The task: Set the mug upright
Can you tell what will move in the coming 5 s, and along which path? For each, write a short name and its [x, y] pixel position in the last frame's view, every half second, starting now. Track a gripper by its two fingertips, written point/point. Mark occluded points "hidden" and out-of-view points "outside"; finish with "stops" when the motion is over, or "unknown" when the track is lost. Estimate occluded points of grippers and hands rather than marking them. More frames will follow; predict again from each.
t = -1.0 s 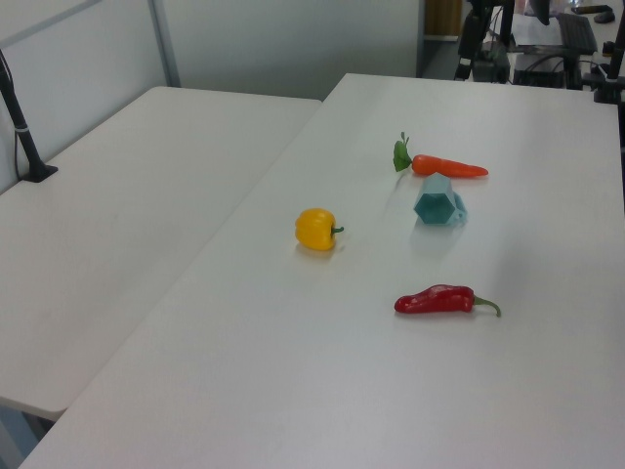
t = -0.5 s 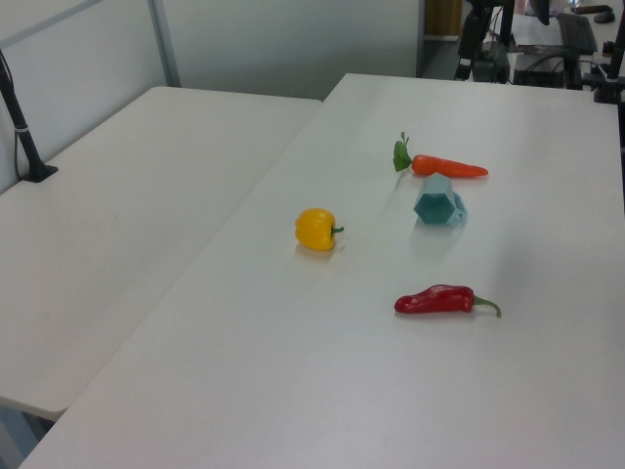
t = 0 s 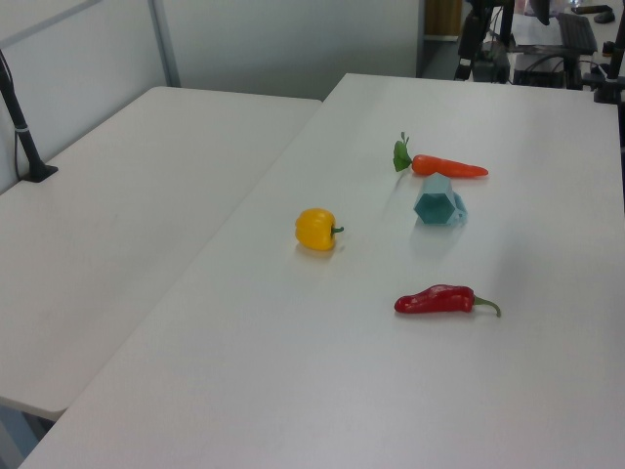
gripper: [471, 61]/[461, 77] [471, 61]/[461, 78] [470, 67]/[460, 84] [447, 89]/[436, 107] [440, 129]/[431, 157] [434, 157]/[425, 191] [433, 171]/[426, 208] [438, 165]/[435, 204] [442, 169]/[441, 197] [441, 171]/[441, 177] [448, 182]/[447, 185]

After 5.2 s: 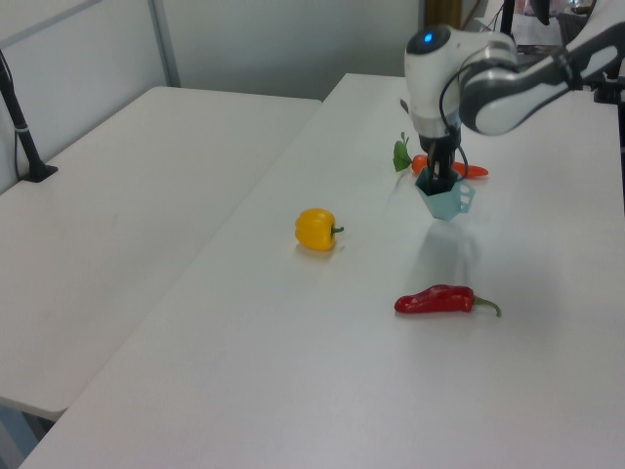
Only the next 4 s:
light blue hexagonal mug: [443, 193] [426, 165] [404, 163] [397, 179] [392, 190] stops
gripper: [446, 185]/[445, 188] [427, 167]/[427, 168] [403, 159]/[403, 161] [396, 183]/[395, 184] [388, 185]/[388, 187] [387, 176]/[385, 187] [415, 112]/[412, 121] [494, 35]/[484, 40] [484, 40]/[473, 49]

